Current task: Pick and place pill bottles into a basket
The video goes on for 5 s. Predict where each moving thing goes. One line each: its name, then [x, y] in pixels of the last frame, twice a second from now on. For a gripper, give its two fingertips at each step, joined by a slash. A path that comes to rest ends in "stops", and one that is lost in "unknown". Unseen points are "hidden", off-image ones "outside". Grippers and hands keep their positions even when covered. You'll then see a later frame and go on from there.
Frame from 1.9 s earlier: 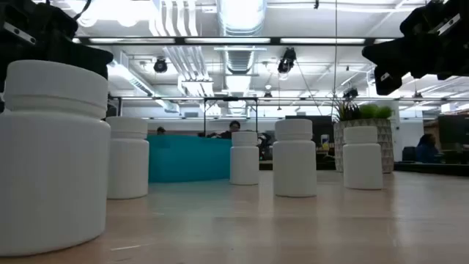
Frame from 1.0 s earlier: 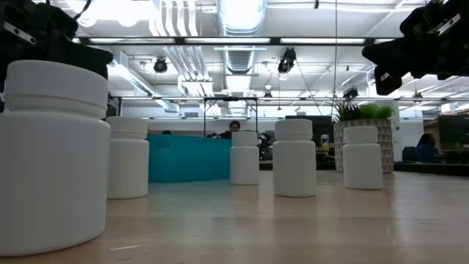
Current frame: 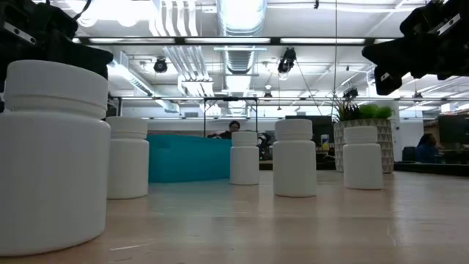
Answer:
robot's left gripper: [109, 63]/[109, 63] [109, 63]/[109, 63] [109, 63]/[109, 63] [109, 63]/[109, 63] [109, 63]/[109, 63] [109, 63]/[109, 63] [114, 66]/[114, 66] [117, 39]/[117, 39] outside outside outside
robot's right gripper: [363, 52]/[363, 52] [363, 52]/[363, 52] [363, 52]/[363, 52] [363, 52]/[363, 52] [363, 52]/[363, 52] [363, 52]/[363, 52] [363, 48]/[363, 48] [359, 31]/[359, 31] [355, 35]/[355, 35] outside outside

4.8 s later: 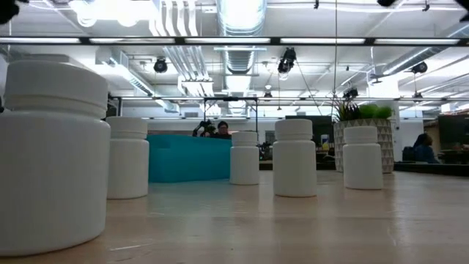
robot's right gripper: outside outside outside outside outside outside/[330, 16] [364, 30]/[339, 54] [361, 49]/[335, 71] [369, 84]/[343, 102] [366, 98]/[340, 114] [368, 110]/[341, 124]

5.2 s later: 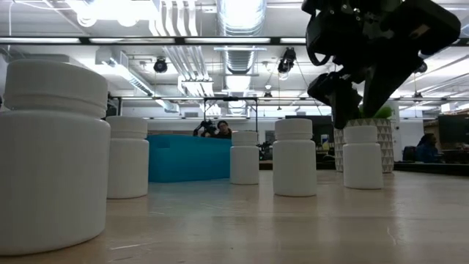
white pill bottle: [363, 158] [363, 158] [363, 157] [365, 157] [367, 150] [368, 137] [342, 115] [309, 89] [275, 75] [254, 87] [226, 96]
robot's right gripper: [367, 114]/[340, 127] [367, 148]/[340, 157] [370, 145]/[343, 154] [373, 147]/[347, 155] [368, 147]/[349, 154] [368, 134]/[351, 142] [338, 91]/[324, 100] [301, 77]/[292, 86] [263, 58]/[260, 66] [242, 76]/[242, 82] [217, 86]/[218, 90]

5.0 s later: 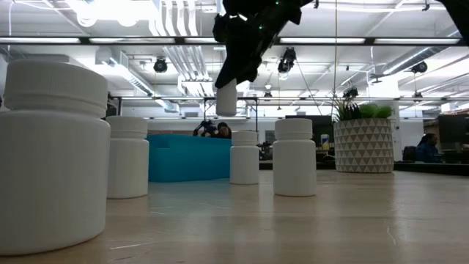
white pill bottle: [226, 96] [222, 109] [218, 123] [219, 132] [221, 137] hidden hidden hidden hidden hidden hidden
robot's right gripper: [217, 86]/[218, 90] [208, 104]/[210, 108] [210, 118]/[212, 120] [213, 125]/[215, 127] [212, 130]/[214, 132] [212, 141]/[214, 143] [212, 142]/[214, 143] [214, 134]/[216, 137] [215, 109]/[217, 114] [238, 98]/[238, 106] [259, 91]/[258, 101]

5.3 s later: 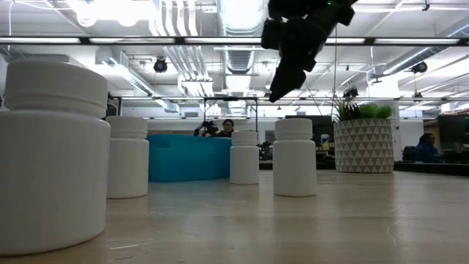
white pill bottle: hidden hidden hidden hidden hidden hidden hidden hidden [253, 107] [235, 106] [221, 109]
robot's right gripper: [272, 90]/[270, 100] [288, 108]/[284, 116] [293, 122]/[290, 127] [293, 127]/[289, 133] [294, 141]/[290, 146] [296, 149]/[292, 153] [294, 148]/[292, 151] [273, 123]/[272, 127] [250, 94]/[250, 98] [232, 97]/[233, 101] [214, 102]/[216, 106]

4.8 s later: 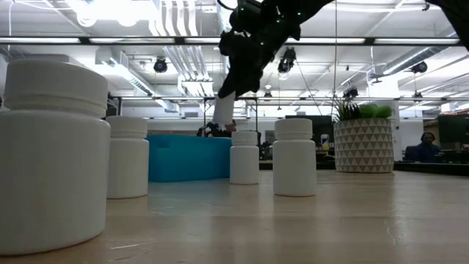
white pill bottle: [224, 106] [215, 113] [211, 119] [209, 125] hidden hidden hidden hidden hidden hidden hidden
robot's right gripper: [221, 97]/[222, 101] [208, 106]/[210, 109] [207, 111]/[210, 114] [207, 116]/[209, 119] [204, 126]/[207, 129] [201, 138]/[204, 140] [202, 141]/[205, 142] [203, 141]/[206, 142] [203, 141]/[206, 142] [200, 139]/[204, 141] [198, 132]/[201, 135]

